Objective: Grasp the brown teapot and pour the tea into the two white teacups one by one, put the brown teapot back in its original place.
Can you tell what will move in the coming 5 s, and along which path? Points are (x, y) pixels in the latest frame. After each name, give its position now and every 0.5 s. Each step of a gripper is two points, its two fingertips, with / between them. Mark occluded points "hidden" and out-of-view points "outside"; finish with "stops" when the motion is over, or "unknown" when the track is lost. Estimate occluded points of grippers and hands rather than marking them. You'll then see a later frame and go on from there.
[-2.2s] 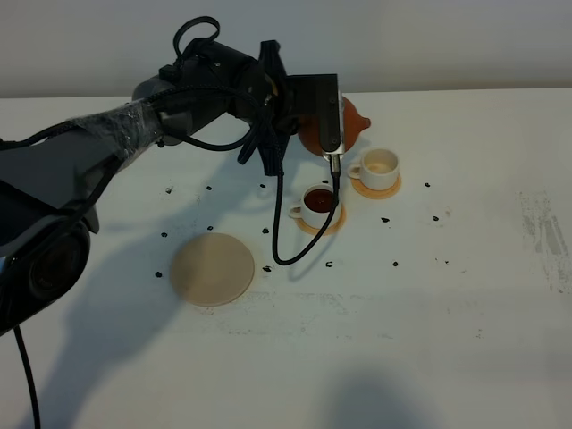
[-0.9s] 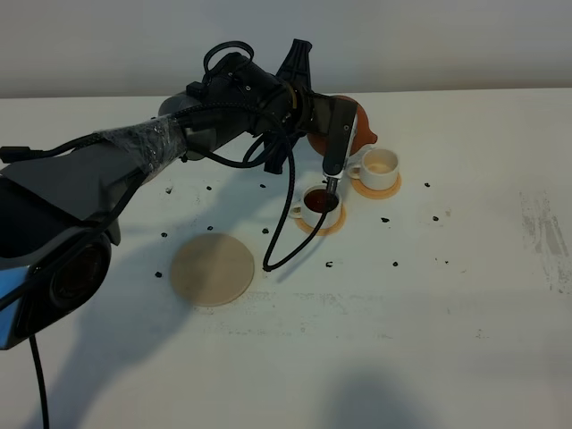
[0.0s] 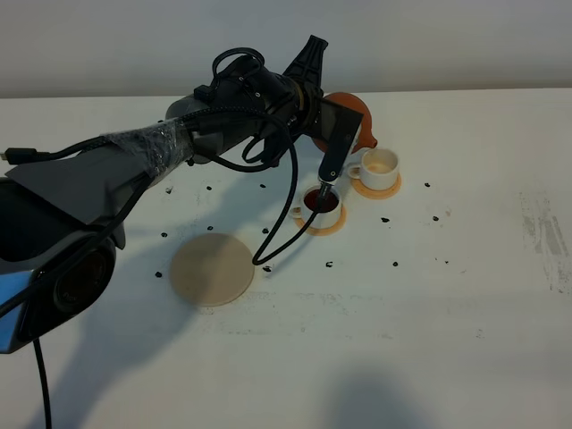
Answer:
brown teapot: (341, 123) (340, 121) (342, 119) (344, 120) (345, 120) (344, 118) (345, 117) (346, 115) (345, 113) (348, 111) (351, 110)
black robot gripper: (307, 115)/(312, 122) (308, 112)/(313, 119) (311, 110)/(315, 117) (314, 109)/(318, 116) (315, 108)/(319, 115) (315, 106)/(320, 113) (317, 104)/(321, 111) (317, 103)/(322, 110) (317, 100)/(321, 107) (320, 98)/(324, 105) (323, 97)/(327, 104)

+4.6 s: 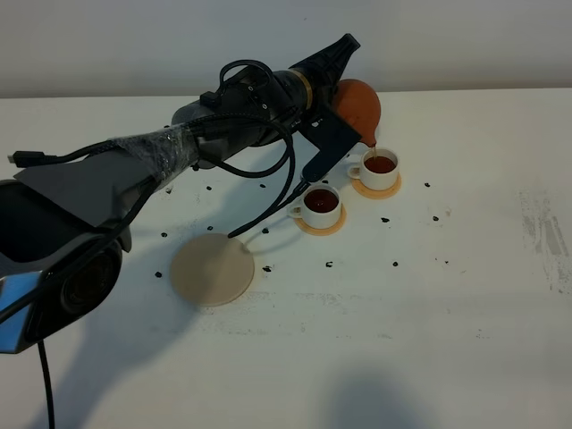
brown teapot: (349, 111) (351, 110) (351, 109) (346, 112) (334, 119) (304, 132) (299, 132) (343, 145) (387, 179) (391, 203) (395, 219)
black robot gripper: (321, 97)/(325, 105) (323, 97)/(328, 104) (324, 96)/(328, 103) (316, 101)/(320, 108) (300, 114)/(305, 121) (266, 141)/(273, 147) (262, 149)/(269, 155) (306, 163)/(313, 168) (350, 199)/(357, 204) (356, 223)/(363, 228) (361, 239)/(368, 244)

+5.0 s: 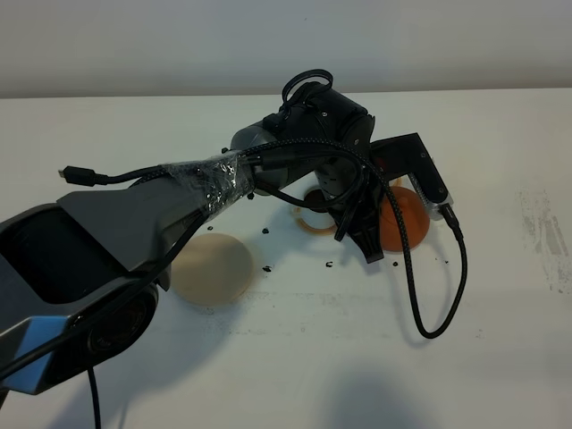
brown teapot: (395, 221) (389, 196) (340, 187) (259, 205) (211, 243) (205, 254) (206, 258) (206, 261) stops
black robot gripper: (361, 240)/(368, 246) (354, 217)/(361, 223) (303, 210)/(311, 215) (221, 228)/(228, 233) (172, 264)/(179, 270) (166, 276)/(173, 282) (167, 278)/(174, 284) (167, 280)/(175, 287) (157, 280)/(172, 290) (133, 281)/(161, 294) (33, 264)/(61, 281)

